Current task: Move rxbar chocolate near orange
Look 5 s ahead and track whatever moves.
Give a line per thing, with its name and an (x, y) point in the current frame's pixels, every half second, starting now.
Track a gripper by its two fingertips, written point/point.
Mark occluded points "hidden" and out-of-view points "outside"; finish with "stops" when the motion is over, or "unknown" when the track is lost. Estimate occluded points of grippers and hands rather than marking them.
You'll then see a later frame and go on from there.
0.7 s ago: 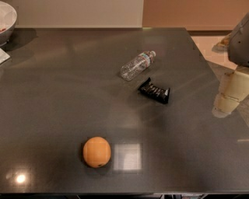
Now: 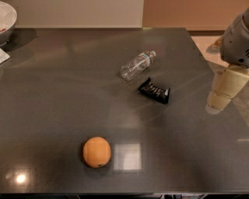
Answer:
black chocolate bar: (155, 92) (155, 92) (155, 92) (155, 92) (155, 92) (155, 92) (155, 92) (155, 92) (154, 94) (152, 95) (149, 98)
robot gripper: (211, 110)/(208, 51) (197, 107)/(198, 55) (183, 104)/(188, 59) (175, 107)/(181, 64) (167, 109)/(173, 69) (161, 112)/(166, 74) (159, 109)/(162, 79) (157, 105)/(159, 84) (158, 102)/(158, 87) (157, 100)/(156, 89) (155, 104)/(153, 91)

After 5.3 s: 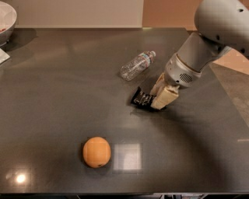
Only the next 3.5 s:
black chocolate bar: (148, 101) (148, 109) (147, 115) (145, 121) (143, 128) (142, 134) (141, 139) (140, 143)
robot gripper: (154, 107)/(151, 94) (154, 115)/(149, 102) (153, 121)/(147, 108) (152, 127)/(145, 113) (151, 134)/(142, 119) (155, 143)/(139, 117) (159, 151)/(136, 115) (162, 157)/(133, 113)

